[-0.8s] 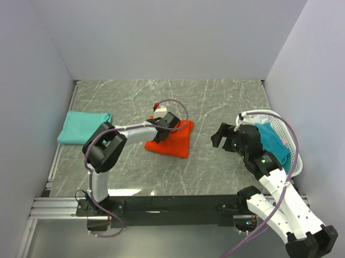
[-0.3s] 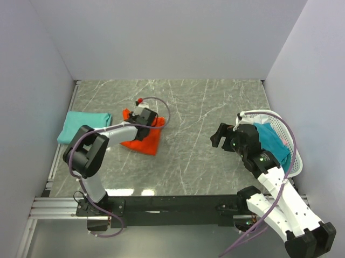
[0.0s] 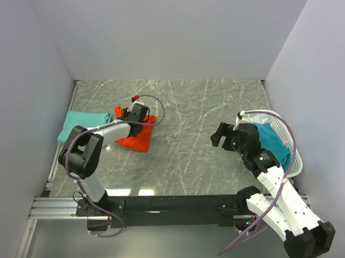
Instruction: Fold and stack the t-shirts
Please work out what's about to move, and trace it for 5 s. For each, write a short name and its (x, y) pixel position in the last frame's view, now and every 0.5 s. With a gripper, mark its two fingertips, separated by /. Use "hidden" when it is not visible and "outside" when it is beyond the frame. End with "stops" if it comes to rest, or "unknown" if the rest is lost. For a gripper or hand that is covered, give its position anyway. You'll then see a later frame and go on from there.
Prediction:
folded orange t-shirt: (135, 130) (126, 127) (109, 120) (100, 117) (98, 119) (97, 121) (91, 122) (85, 124) stops
robot's left gripper: (120, 123)/(120, 123) (112, 117)/(112, 117) (100, 111)/(101, 111) (95, 105)/(95, 105) (88, 100)/(88, 100) (86, 113)/(87, 113) (77, 112)/(77, 112) (65, 118)/(80, 118) (62, 113)/(81, 108) (79, 113)/(95, 100) (104, 137)/(117, 126)

